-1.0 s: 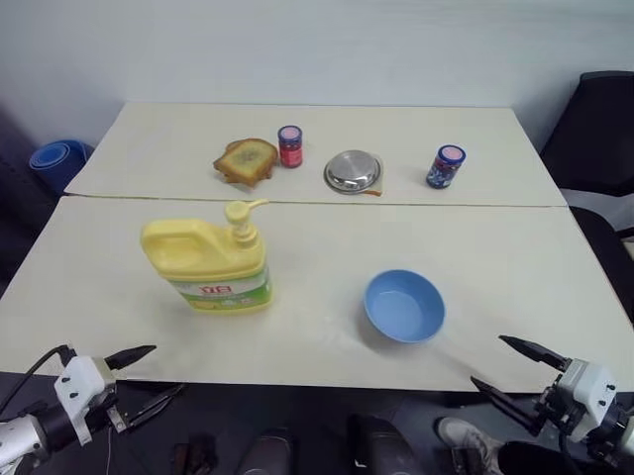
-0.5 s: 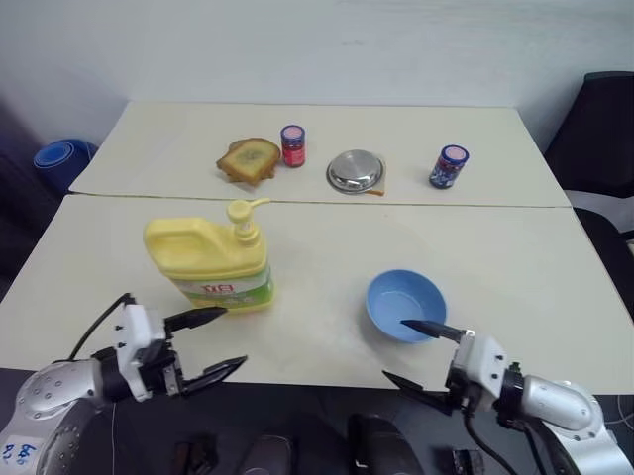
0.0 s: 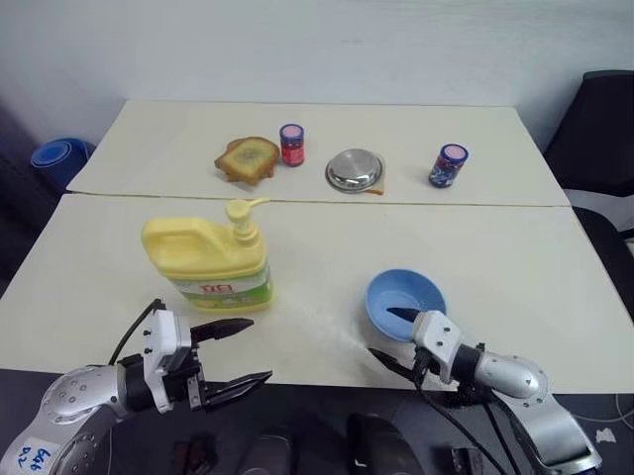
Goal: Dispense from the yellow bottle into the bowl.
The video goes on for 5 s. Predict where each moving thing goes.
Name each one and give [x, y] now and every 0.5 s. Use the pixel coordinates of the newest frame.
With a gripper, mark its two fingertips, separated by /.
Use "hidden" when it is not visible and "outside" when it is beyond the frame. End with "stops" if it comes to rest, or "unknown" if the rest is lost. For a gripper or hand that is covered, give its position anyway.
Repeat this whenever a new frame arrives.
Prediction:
blue bowl: [405, 306] [398, 303] [356, 265] [314, 227] [278, 207] [268, 192] [268, 196] [267, 202] [345, 204] [386, 235] [413, 255]
yellow bottle pump head: [241, 211] [241, 211] [233, 211] [225, 211] [220, 211] [220, 211] [220, 211] [223, 223] [226, 213] stops
left gripper: [254, 322]/[272, 372] [250, 317]/[268, 365] [250, 263]/[262, 295] [250, 210]/[256, 224] [247, 176]/[249, 180] [237, 175]/[239, 179] [238, 176]/[240, 181] [239, 187]/[241, 191] [210, 190]/[213, 194] [208, 274]/[214, 286] [204, 322]/[215, 348]
right gripper: [386, 309]/[368, 347] [373, 321]/[369, 328] [339, 288]/[335, 297] [304, 255]/[300, 266] [274, 236]/[271, 248] [261, 221]/[258, 234] [261, 224]/[258, 237] [262, 228]/[258, 240] [337, 226]/[333, 237] [383, 244]/[377, 268] [430, 248]/[415, 287]

